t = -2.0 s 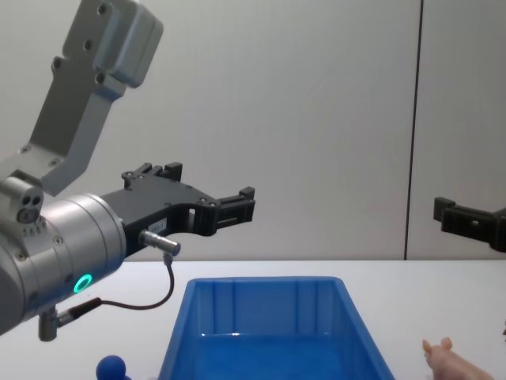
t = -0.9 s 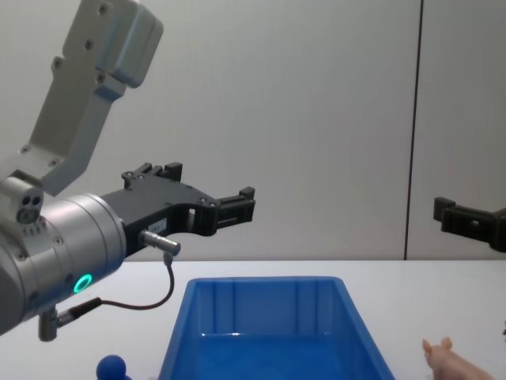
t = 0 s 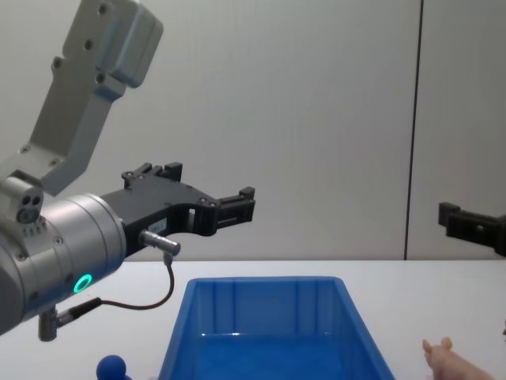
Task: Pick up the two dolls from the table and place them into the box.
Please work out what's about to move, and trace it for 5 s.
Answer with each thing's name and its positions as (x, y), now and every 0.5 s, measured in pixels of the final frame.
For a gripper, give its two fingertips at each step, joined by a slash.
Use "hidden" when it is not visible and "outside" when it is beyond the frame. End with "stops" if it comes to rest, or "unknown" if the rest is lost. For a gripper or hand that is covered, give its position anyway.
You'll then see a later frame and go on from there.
brown toy lion: (504, 364) (504, 364) (504, 364) (504, 364) (504, 362) (504, 327) (445, 274) (361, 251) (243, 357) (251, 368) (255, 369)
robot's right gripper: (440, 233)/outside (471, 274)/outside outside outside outside (501, 378)/outside (444, 296)/(466, 293) (353, 263)/(373, 260) (268, 278)/(309, 270) (293, 287)/(352, 275) (365, 295)/(429, 282)

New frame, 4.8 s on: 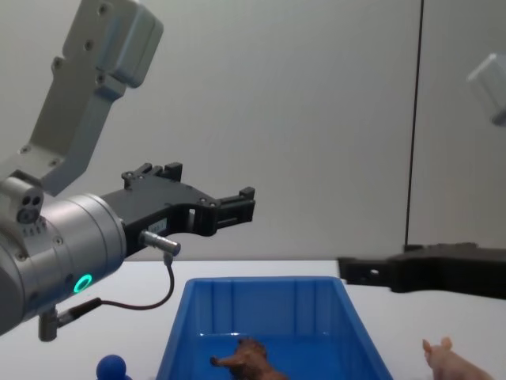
pink toy pig: (459, 375) (459, 375) (459, 375) (459, 375) (457, 347) (427, 313) (357, 271) (314, 283) (290, 332) (285, 341) (285, 341)
robot's left gripper: (177, 190)/(244, 215) (177, 190)/(244, 215) (177, 190)/(244, 215) (177, 190)/(244, 215) (177, 190)/(244, 215) (177, 190)/(244, 215) (177, 190)/(244, 215) (177, 190)/(244, 215) (177, 190)/(244, 215) (177, 190)/(244, 215) (167, 195)/(234, 221)
robot's right gripper: (335, 286)/(397, 274) (409, 324)/(477, 310) outside outside outside (424, 340)/(450, 333) (351, 274)/(375, 267) (288, 270)/(333, 258) (316, 274)/(379, 257) (388, 271)/(456, 257) (418, 271)/(489, 258)

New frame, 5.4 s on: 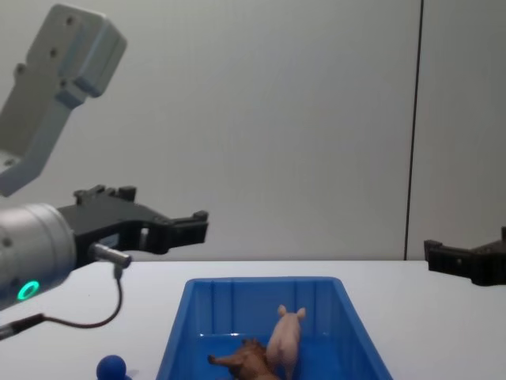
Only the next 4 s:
blue toy figure: (113, 378) (113, 378) (113, 378) (112, 378) (111, 378) (111, 378) (148, 341) (185, 303) (222, 264)
robot's left gripper: (130, 213)/(196, 238) (87, 257)/(153, 280) (75, 302)/(139, 324) (68, 342)/(131, 363) (73, 366)/outside outside (110, 353)/(125, 357) (149, 271)/(159, 275) (211, 225)/(233, 231)

